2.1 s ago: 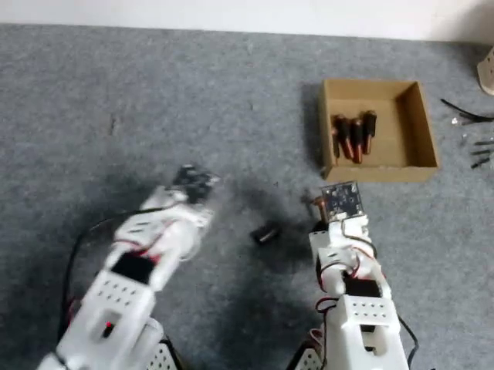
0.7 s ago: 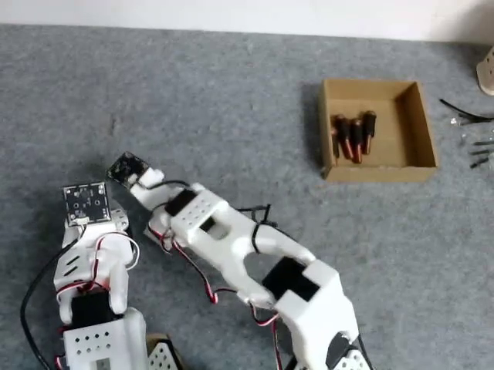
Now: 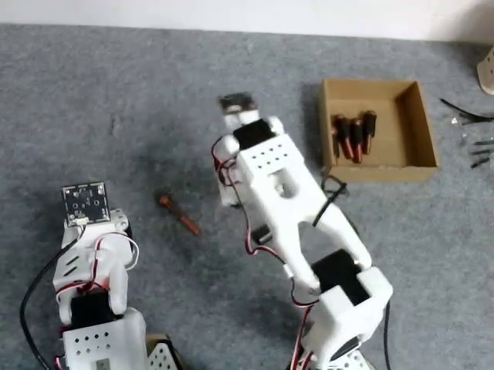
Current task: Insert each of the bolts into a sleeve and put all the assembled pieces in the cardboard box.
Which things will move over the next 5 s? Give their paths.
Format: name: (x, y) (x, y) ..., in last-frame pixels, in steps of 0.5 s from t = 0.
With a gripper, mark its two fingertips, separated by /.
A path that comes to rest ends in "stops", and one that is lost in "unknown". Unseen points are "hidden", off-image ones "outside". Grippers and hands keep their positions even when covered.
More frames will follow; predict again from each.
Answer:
black sleeve: (266, 233) (262, 233) (259, 234) (262, 234) (264, 223) (263, 216) (263, 216) (263, 216) hidden hidden hidden
right gripper: (235, 197)/(241, 193) (243, 213)/(249, 210) (251, 229)/(257, 226) (261, 238)/(268, 235) (274, 208)/(281, 205) (275, 198)/(281, 194) (265, 211)/(273, 203) (257, 218)/(268, 204) (258, 227)/(269, 207) (261, 220)/(270, 209) (264, 217)/(276, 209)

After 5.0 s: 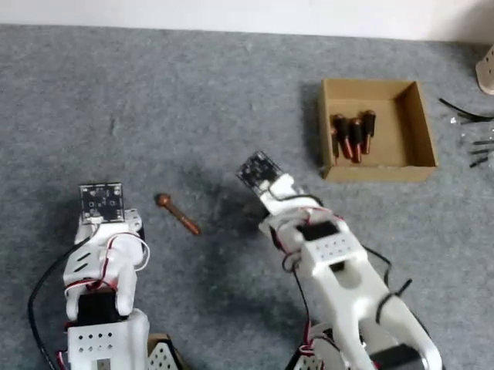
copper-colored bolt: (178, 214) (178, 214) (178, 214) (178, 214) (178, 214) (178, 214) (178, 214) (178, 214) (175, 213) (171, 213) (167, 214)
left gripper: (118, 205)/(126, 205) (129, 200)/(137, 200) (139, 189)/(147, 191) (152, 197)/(163, 197) (158, 205)/(186, 197) (160, 210)/(204, 197) (163, 218)/(203, 207) (161, 217)/(199, 200) (162, 210)/(187, 200) (163, 204)/(175, 201) (159, 205)/(170, 202)
right gripper: (264, 217)/(276, 209) (268, 211)/(280, 203) (269, 211)/(282, 203) (270, 209)/(283, 201) stops

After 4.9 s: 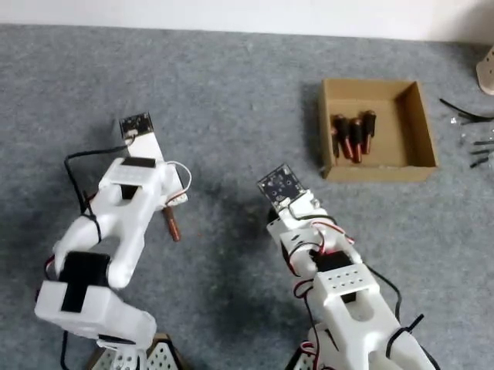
copper-colored bolt: (168, 215) (162, 210) (174, 192) (185, 174) (204, 168) (225, 177) (215, 170) (203, 160) (202, 164) (206, 165) (211, 166)
black sleeve: hidden hidden hidden hidden (250, 187) (250, 185) (245, 180) (235, 181) stops
left gripper: (160, 206)/(171, 203) (154, 201)/(166, 197) (161, 182)/(175, 178) (168, 164)/(185, 159) (185, 157)/(203, 152) (207, 165)/(226, 162) (197, 159)/(215, 156) (181, 151)/(200, 146) (181, 153)/(200, 148) (187, 154)/(205, 150) (191, 155)/(210, 152)
right gripper: (272, 207)/(285, 200) (271, 204)/(284, 197) (258, 198)/(272, 189) (245, 191)/(261, 181) (238, 187)/(254, 177) (238, 186)/(254, 175) (233, 182)/(250, 170) (222, 183)/(239, 171) stops

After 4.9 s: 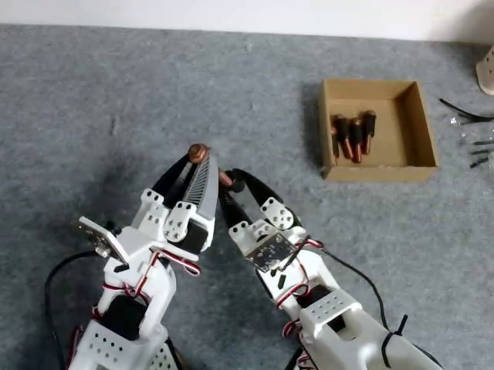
copper-colored bolt: (211, 166) (211, 166) (210, 165) (217, 166) (232, 174) (241, 181) (247, 179) (256, 177) (267, 177) (299, 146) (330, 116)
black sleeve: (233, 181) (233, 181) (233, 181) (235, 181) (237, 182) (241, 181) (246, 178) (256, 177) (266, 176) (298, 146) (329, 116)
left gripper: (191, 155)/(210, 152) (191, 155)/(210, 152) (191, 154)/(210, 151) (199, 155)/(218, 152) (217, 162)/(235, 161) (208, 165)/(253, 176) (184, 162)/(235, 163) (178, 163)/(208, 162) (177, 166)/(182, 166) (180, 171)/(186, 172) (184, 176)/(189, 178)
right gripper: (221, 184)/(237, 170) (221, 184)/(237, 170) (221, 184)/(237, 170) (223, 184)/(239, 170) (226, 184)/(243, 170) (229, 182)/(246, 168) (232, 179)/(251, 165) (242, 176)/(261, 163) (253, 174)/(272, 163) (286, 144)/(304, 135) (319, 114)/(337, 108)

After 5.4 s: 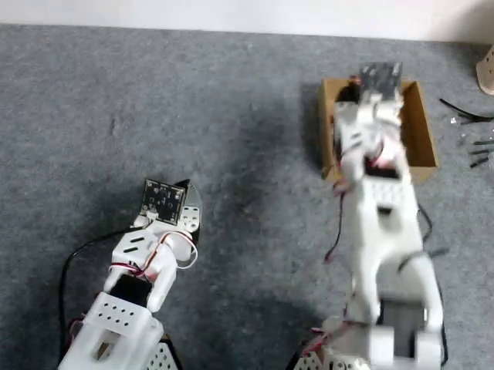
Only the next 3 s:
copper-colored bolt: (356, 92) hidden hidden hidden hidden hidden (404, 140)
black sleeve: (354, 92) hidden hidden hidden hidden hidden (404, 133)
right gripper: (345, 89)/(363, 86) (371, 108)/(387, 106) (397, 126)/(412, 127) (384, 110)/(416, 115) (370, 94)/(415, 100) (349, 147)/(380, 149) (329, 199)/(346, 198)

